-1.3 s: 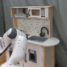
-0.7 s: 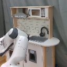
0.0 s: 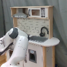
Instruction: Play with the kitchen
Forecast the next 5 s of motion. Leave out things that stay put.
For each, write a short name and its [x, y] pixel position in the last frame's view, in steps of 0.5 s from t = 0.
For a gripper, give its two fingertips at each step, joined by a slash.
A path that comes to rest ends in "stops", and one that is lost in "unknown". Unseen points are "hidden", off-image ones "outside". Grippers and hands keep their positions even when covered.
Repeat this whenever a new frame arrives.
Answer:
white robot gripper: [8, 38]/[9, 43] [8, 39]/[9, 42] [8, 40]/[9, 42] [8, 40]/[9, 42] [8, 40]/[9, 41] [8, 40]/[9, 41] [8, 40]/[9, 41] [8, 40]/[9, 41] stops

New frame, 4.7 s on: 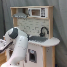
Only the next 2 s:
white robot gripper: [7, 40]/[10, 41] [7, 40]/[10, 41] [6, 41]/[11, 41] [5, 40]/[9, 42] [4, 40]/[8, 42]

